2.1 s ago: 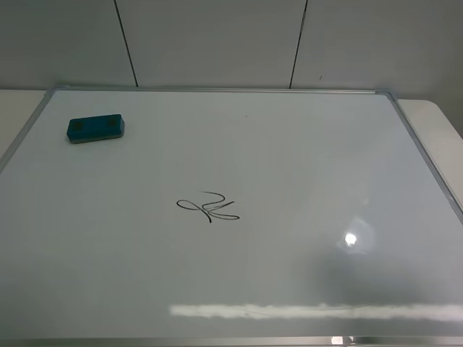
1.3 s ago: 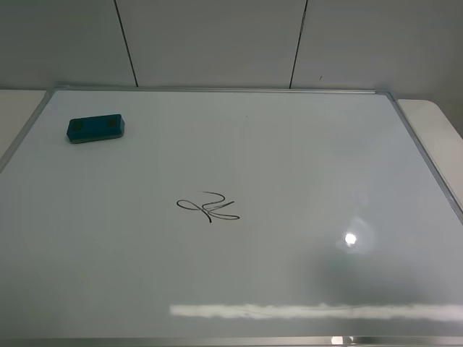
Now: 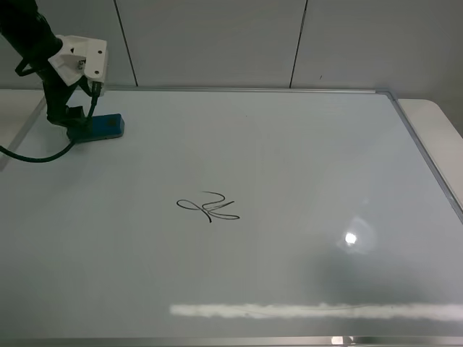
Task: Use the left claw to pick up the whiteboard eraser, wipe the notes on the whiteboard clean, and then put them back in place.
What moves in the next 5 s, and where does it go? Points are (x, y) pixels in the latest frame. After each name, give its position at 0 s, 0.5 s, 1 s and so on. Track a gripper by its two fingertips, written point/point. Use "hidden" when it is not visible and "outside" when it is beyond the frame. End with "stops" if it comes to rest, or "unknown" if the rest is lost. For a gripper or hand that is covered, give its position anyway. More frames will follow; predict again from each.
teal whiteboard eraser: (95, 128) (95, 128) (95, 128) (94, 128) (92, 127) (103, 122) (127, 114) (155, 132) (179, 187) (209, 216) (229, 218)
black robot gripper: (84, 132)/(93, 96) (93, 141)/(97, 107) (89, 147)/(92, 113) (88, 147)/(91, 116) (85, 140)/(87, 118) (101, 133)/(96, 115) (132, 124)/(118, 108) (165, 142)/(143, 129) (191, 198)/(165, 183) (222, 228)/(195, 212) (240, 229)/(215, 213)

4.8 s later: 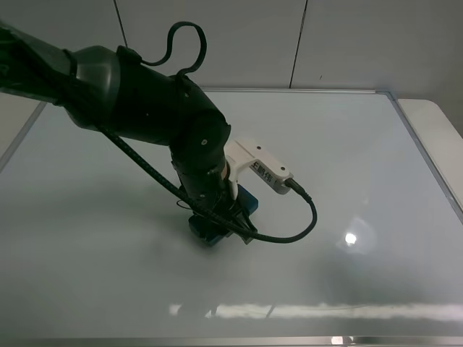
teal whiteboard eraser: (224, 215) (235, 221) (228, 207) (212, 203) (196, 199) (180, 195) (163, 188) (146, 182) (115, 175) (74, 169) (62, 165)
black robot gripper: (235, 226)/(210, 210) (246, 232)/(221, 216) (238, 219)/(215, 202) (222, 215)/(199, 199) (206, 211)/(184, 195) (190, 207)/(168, 191) (173, 200)/(151, 185) (156, 193)/(135, 179) (127, 186)/(102, 174) (91, 178)/(61, 170) (78, 173)/(47, 167)

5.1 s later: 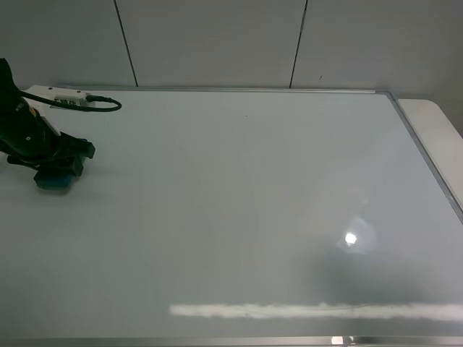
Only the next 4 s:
teal whiteboard eraser: (61, 165) (61, 171) (61, 175) stops
black robot gripper: (77, 173)/(47, 166) (85, 175)/(38, 169) (83, 163)/(21, 159) (72, 142)/(4, 139) outside outside outside outside outside

